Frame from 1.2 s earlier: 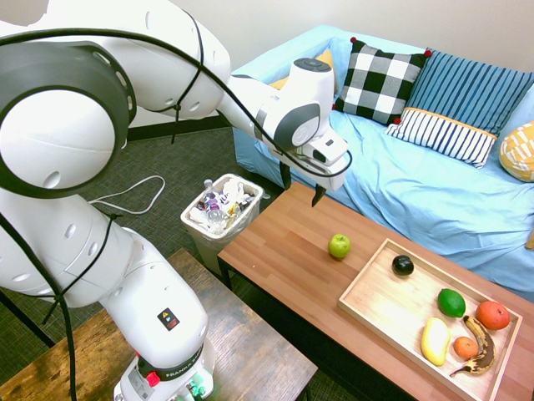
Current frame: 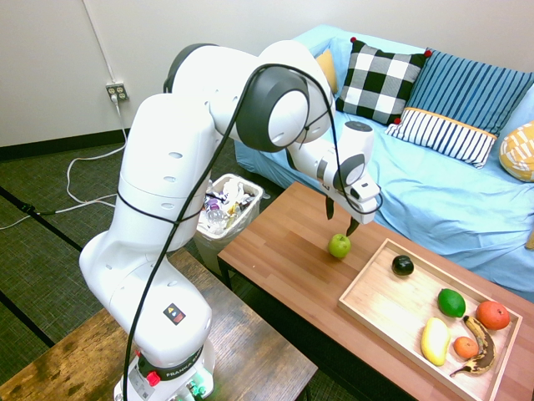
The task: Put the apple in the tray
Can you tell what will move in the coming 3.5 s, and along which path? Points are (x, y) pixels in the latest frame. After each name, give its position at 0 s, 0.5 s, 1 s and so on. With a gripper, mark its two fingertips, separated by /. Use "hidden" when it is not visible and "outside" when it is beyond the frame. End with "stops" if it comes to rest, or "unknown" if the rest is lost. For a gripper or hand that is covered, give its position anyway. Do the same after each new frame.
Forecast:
green apple: (339, 246) (339, 246) (339, 246) (340, 245) (368, 242) (400, 281) (409, 305) (409, 310)
gripper: (348, 229)/(331, 214) (351, 245)/(336, 229) (350, 253)/(336, 237) (348, 255)/(333, 239) (372, 244)/(360, 229) (417, 300)/(405, 279) (414, 317)/(403, 297) (411, 315)/(400, 296)

